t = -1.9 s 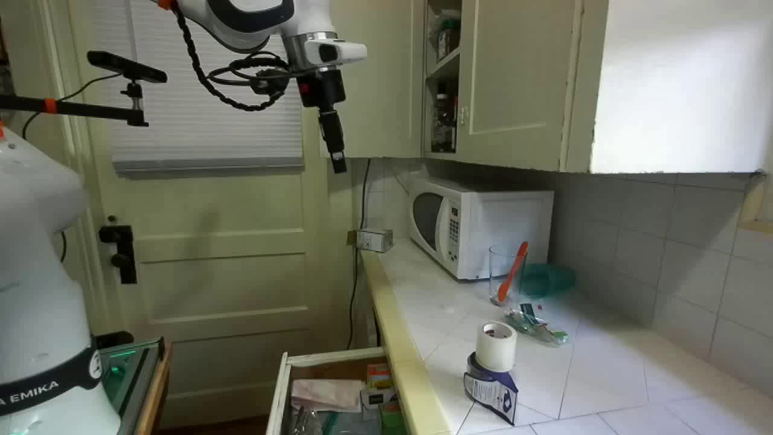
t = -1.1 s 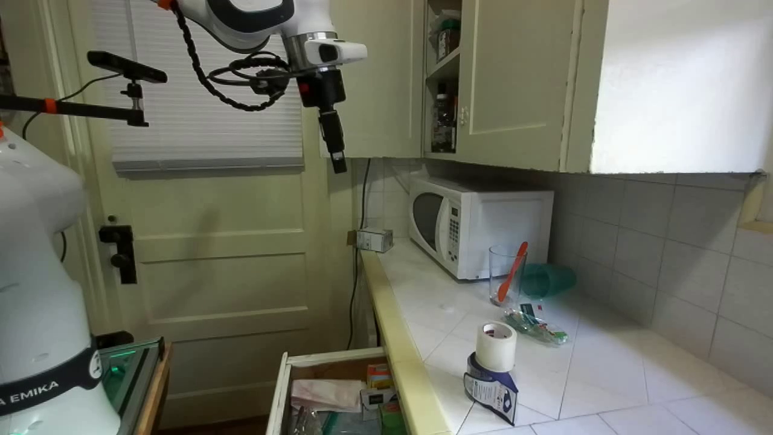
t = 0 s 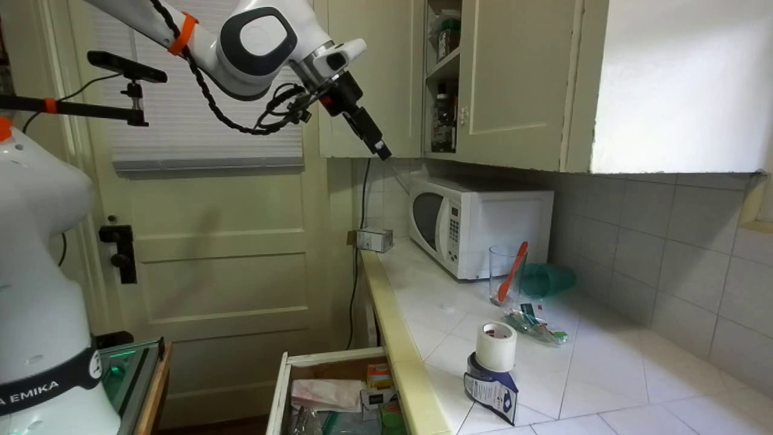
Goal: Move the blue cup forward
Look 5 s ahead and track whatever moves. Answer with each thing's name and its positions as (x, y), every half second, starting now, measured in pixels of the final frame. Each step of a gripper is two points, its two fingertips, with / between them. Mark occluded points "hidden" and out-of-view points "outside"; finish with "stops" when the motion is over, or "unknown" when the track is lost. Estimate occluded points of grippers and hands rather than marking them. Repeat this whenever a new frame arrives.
gripper: (388, 158)/(378, 153) (404, 176)/(396, 169) (406, 236)/(405, 223) (412, 271)/(416, 268) (414, 269)/(418, 267) (440, 252)/(427, 266) (476, 231)/(449, 259) (484, 259)/(451, 292) (506, 326)/(468, 360) (519, 341)/(479, 375) (521, 284)/(495, 327)

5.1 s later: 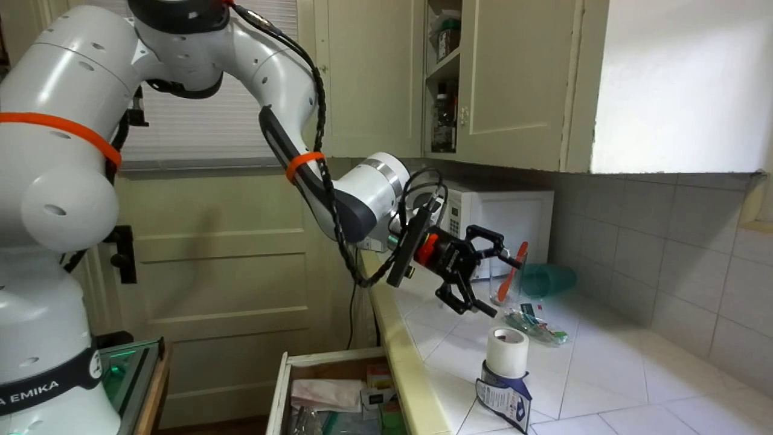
gripper: (520, 273)/(496, 317) (509, 238)/(496, 281) (479, 238)/(476, 279) (475, 240)/(472, 280) (486, 231)/(482, 270) (480, 233)/(472, 268) (502, 239)/(492, 273) (490, 234)/(480, 266) (496, 225)/(486, 256) (502, 233)/(490, 264) (508, 246)/(495, 278)

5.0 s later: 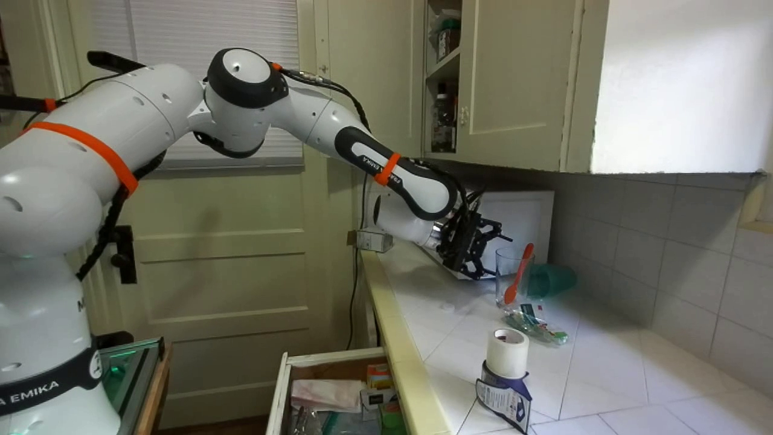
clear glass: (512, 278) (526, 284) (539, 290) (545, 292) stops
orange spoon: (518, 275) (532, 279) (545, 284) (549, 286) stops
gripper: (508, 246)/(495, 278) (519, 252)/(507, 285) (529, 257)/(517, 292) (539, 263)/(527, 299) (543, 267)/(531, 304) (527, 253)/(517, 288) (527, 248)/(517, 282) (529, 241)/(520, 274) (530, 248)/(521, 281) (543, 253)/(535, 288) (540, 249)/(534, 283)

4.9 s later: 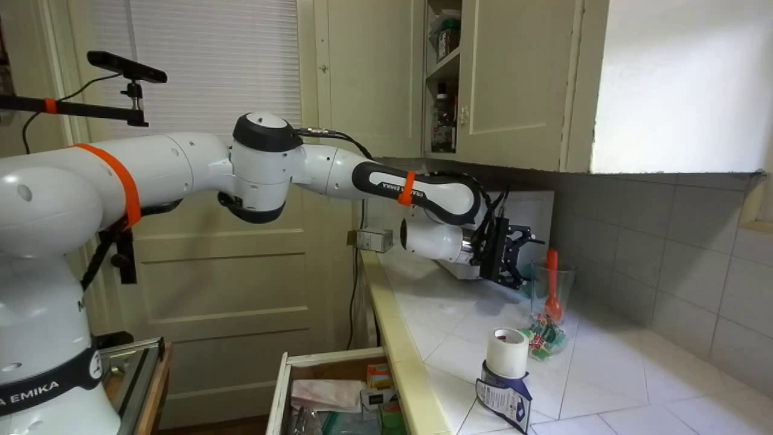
blue-green plastic cup: (546, 280) (546, 280) (546, 280) (542, 280) (533, 280) (510, 288) (484, 291) (462, 282) (459, 256) (450, 262) (442, 267)
gripper: (541, 249)/(534, 284) (540, 257)/(536, 279) (539, 270)/(538, 271) (534, 267)/(534, 268) (521, 267)/(521, 268) (502, 273)/(502, 273) (467, 267)/(467, 268) (451, 252)/(451, 253) (452, 226)/(452, 227) stops

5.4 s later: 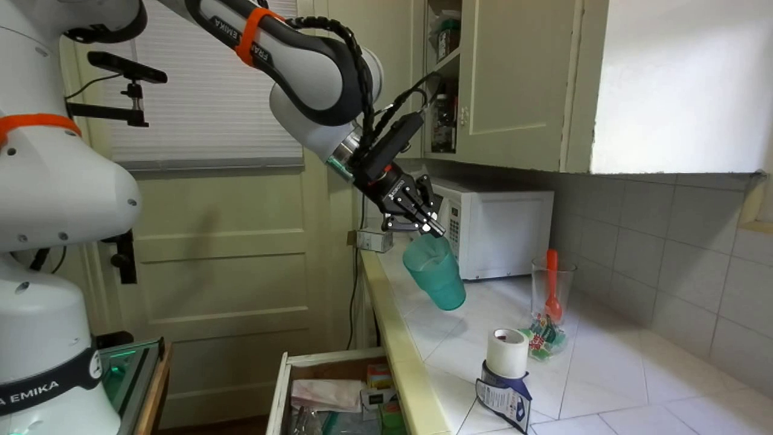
blue-green plastic cup: (435, 272) (434, 277) (431, 278) (417, 287) (420, 294) (423, 301) (429, 311) (439, 314) (445, 316) stops
gripper: (441, 236)/(441, 237) (440, 242)/(440, 243) (440, 242)/(440, 243) (429, 252)/(428, 253) (429, 259)/(429, 260) (439, 264)/(439, 265) (446, 272)/(445, 272) (457, 272)/(456, 273) (461, 277)/(461, 277) (458, 285)/(458, 285) (463, 278)/(447, 286)

